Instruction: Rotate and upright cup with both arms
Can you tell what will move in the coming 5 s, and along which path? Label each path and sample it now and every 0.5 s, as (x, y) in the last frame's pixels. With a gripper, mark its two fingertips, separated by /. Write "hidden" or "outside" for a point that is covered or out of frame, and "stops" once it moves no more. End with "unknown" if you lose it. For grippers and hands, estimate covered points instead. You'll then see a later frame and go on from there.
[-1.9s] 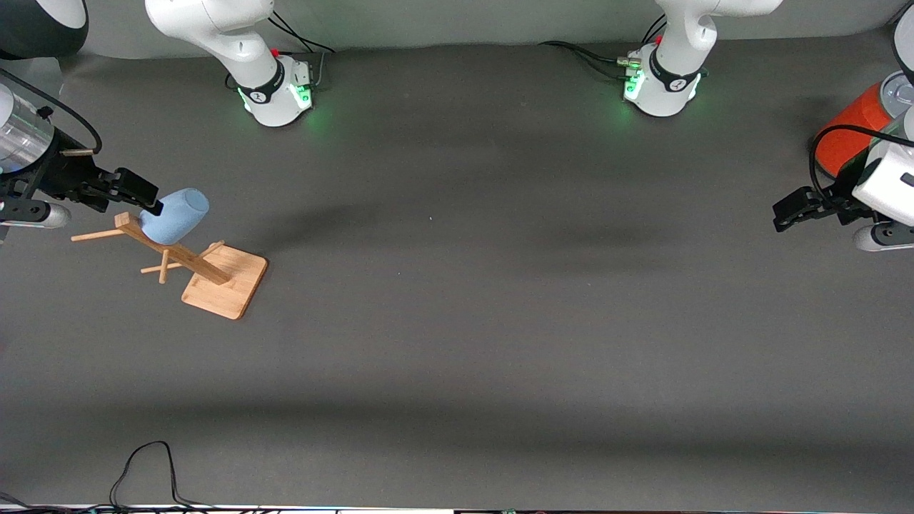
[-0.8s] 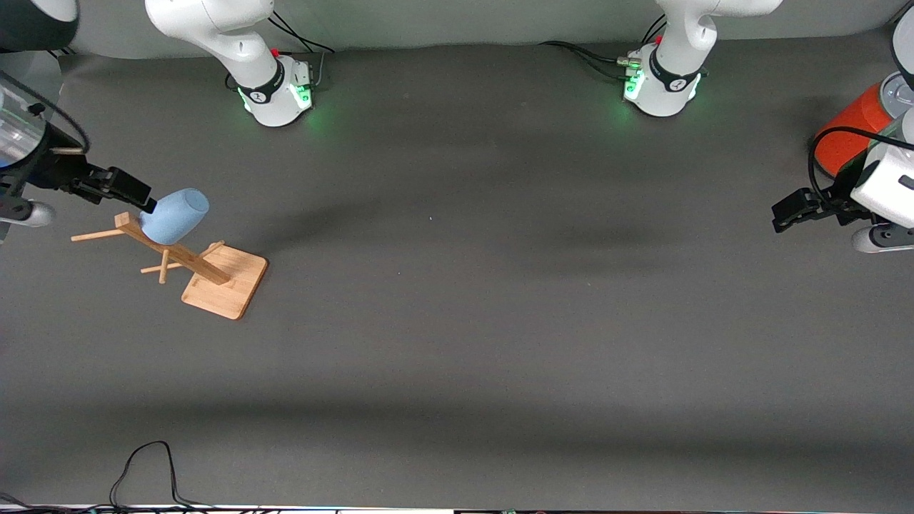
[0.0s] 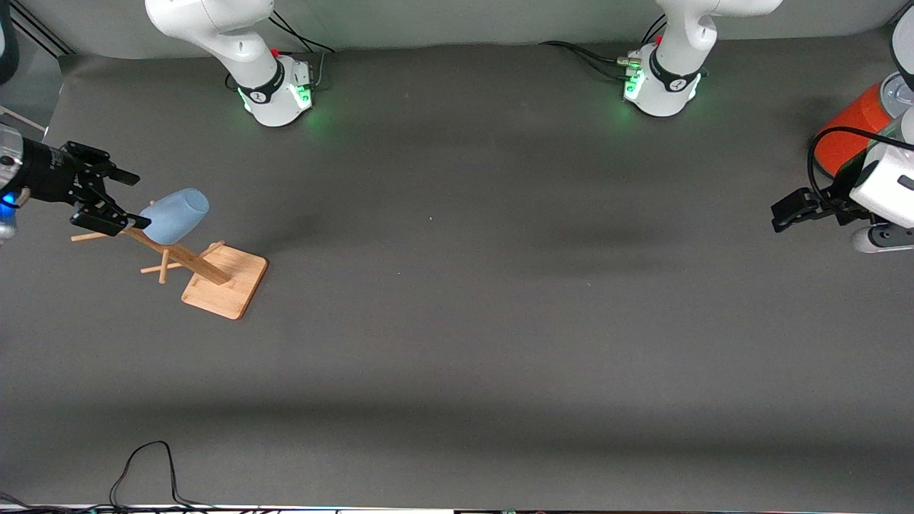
light blue cup: (176, 216) (176, 216) (176, 215) (175, 214) (173, 213) (173, 208) (205, 202) (237, 195) (312, 202) (386, 212) (429, 218)
robot's right gripper: (139, 183)/(149, 223) (154, 185)/(165, 225) (167, 195)/(176, 234) (175, 202)/(182, 235) (172, 203)/(178, 235) (163, 200)/(169, 234) (175, 196)/(181, 231) (223, 186)/(229, 223) (301, 188)/(309, 226) (390, 202)/(399, 237) (430, 202)/(439, 234)

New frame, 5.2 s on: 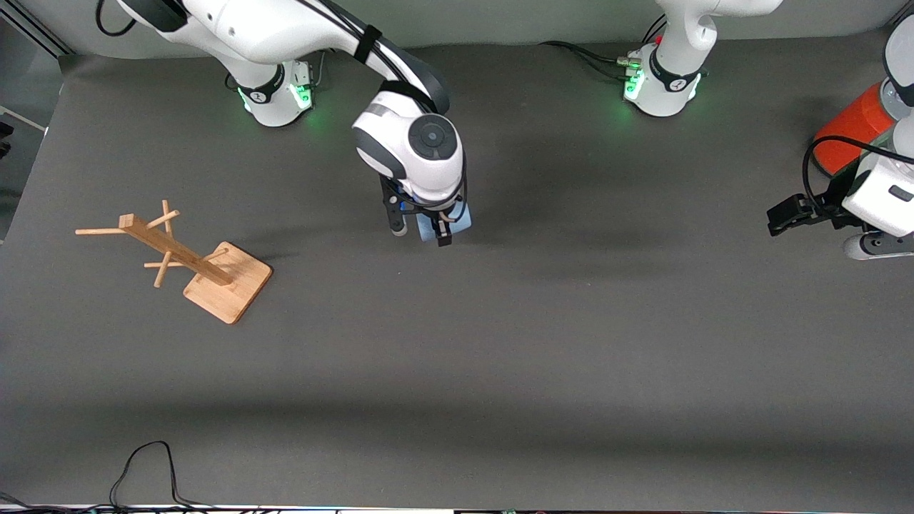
light blue cup: (444, 220) (462, 223) (466, 228) (467, 234) (467, 234) (467, 232) (466, 228) (466, 224) (466, 221) (467, 219) (474, 216)
robot's left gripper: (773, 231)/(832, 225) (771, 233)/(830, 227) (772, 233)/(830, 227) (772, 233)/(830, 227) (764, 233)/(822, 228) (635, 239)/(689, 230) (489, 243)/(534, 229) (437, 237)/(475, 227) (435, 228)/(465, 226) (451, 228)/(472, 232) (470, 224)/(473, 225)
robot's right gripper: (434, 207)/(441, 238) (452, 209)/(456, 238) (459, 210)/(463, 243) (462, 212)/(468, 247) (412, 208)/(429, 247) (295, 220)/(327, 254) (161, 226)/(206, 241) (86, 217)/(135, 222) (110, 216)/(162, 217) (109, 215)/(161, 216) (100, 214)/(149, 218)

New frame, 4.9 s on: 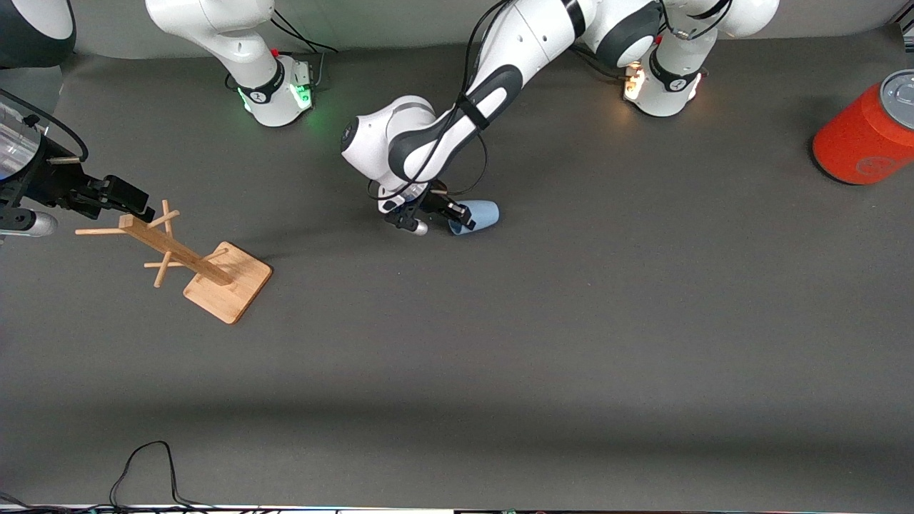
light blue cup: (474, 216) hidden hidden (487, 258) (489, 257) (493, 251) stops
robot's left gripper: (467, 224)/(471, 226) (480, 230)/(482, 231) (484, 232)/(488, 232) (496, 253)/(500, 252) (505, 257)/(508, 255) (494, 260)/(516, 250) (506, 257)/(549, 238) (639, 277)/(693, 260) (763, 270)/(824, 260) (802, 247)/(866, 236) (801, 231)/(862, 221)
robot's right gripper: (100, 214)/(150, 218) (101, 198)/(151, 201) (125, 196)/(177, 195) (124, 203)/(177, 202) (106, 208)/(157, 209) (102, 208)/(154, 210) (99, 200)/(151, 201) (87, 199)/(138, 202) (86, 197)/(138, 200) (78, 191)/(131, 193) (78, 194)/(133, 193)

